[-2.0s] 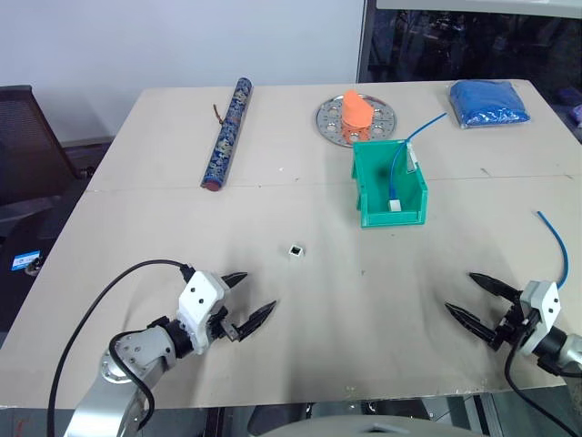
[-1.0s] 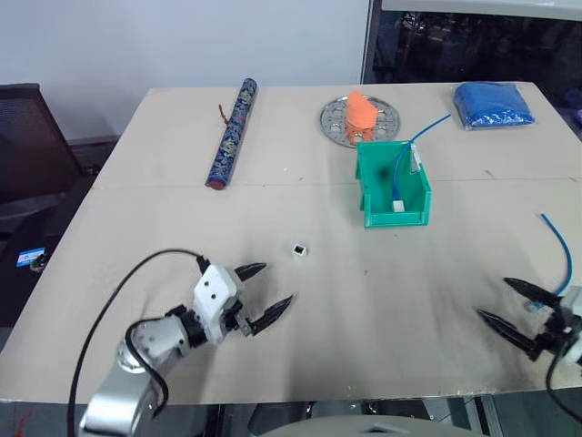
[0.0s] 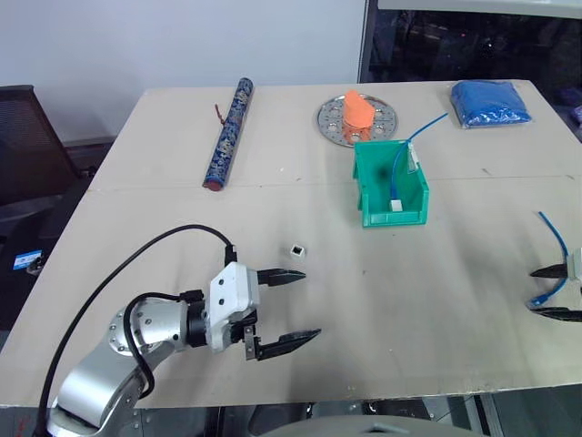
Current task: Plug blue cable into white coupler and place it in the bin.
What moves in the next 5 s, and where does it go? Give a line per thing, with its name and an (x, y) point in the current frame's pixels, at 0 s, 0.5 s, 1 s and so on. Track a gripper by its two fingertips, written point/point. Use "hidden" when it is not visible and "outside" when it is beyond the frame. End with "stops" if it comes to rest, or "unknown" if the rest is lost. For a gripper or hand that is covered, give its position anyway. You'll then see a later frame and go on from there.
blue network cable: (563, 259) (562, 316) (458, 279) (416, 264) (416, 264) (416, 264) (412, 262) (432, 215) (444, 186) (449, 178) (455, 181)
left gripper: (306, 275)/(321, 330) (314, 258)/(331, 310) (305, 254)/(319, 305) (310, 252)/(321, 299) (336, 251)/(343, 292) (362, 249)/(365, 285) (361, 263)/(362, 269) (387, 226)/(386, 232) (402, 202)/(402, 208) (377, 196)/(387, 206) (273, 191)/(303, 211)
right gripper: (529, 274)/(529, 310) (506, 315)/(507, 324) (404, 277)/(405, 286) (376, 253)/(372, 279) (406, 254)/(394, 285) (436, 254)/(416, 292) (421, 265)/(405, 304) (414, 226)/(402, 243) (407, 190)/(403, 195) (408, 188)/(403, 192) (413, 197)/(407, 202)

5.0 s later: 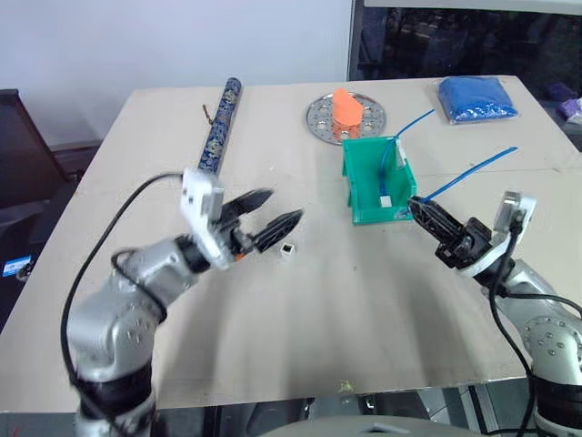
blue network cable: (455, 181) (444, 192) (448, 194) (424, 192) (395, 191) (376, 191) (368, 193) (363, 198) (368, 179) (408, 112) (400, 119)
white coupler: (292, 248) (292, 248) (292, 248) (312, 250) (334, 251) (346, 253) (345, 257) (346, 259) (343, 243) (381, 176) (379, 180)
left gripper: (273, 191)/(303, 211) (273, 238)/(306, 256) (295, 239)/(312, 248) (318, 245)/(326, 253) (343, 249)/(348, 262) (356, 253)/(359, 267) (356, 256)/(358, 269) (356, 259)/(359, 271) (358, 234)/(364, 270) (331, 186)/(352, 219) (320, 158)/(351, 188)
right gripper: (413, 197)/(407, 202) (398, 215)/(393, 221) (402, 217)/(397, 223) (383, 222)/(379, 229) (360, 229)/(358, 237) (346, 237)/(344, 245) (342, 239)/(340, 248) (342, 241)/(341, 249) (344, 219)/(342, 227) (387, 147)/(382, 152) (393, 141)/(383, 149)

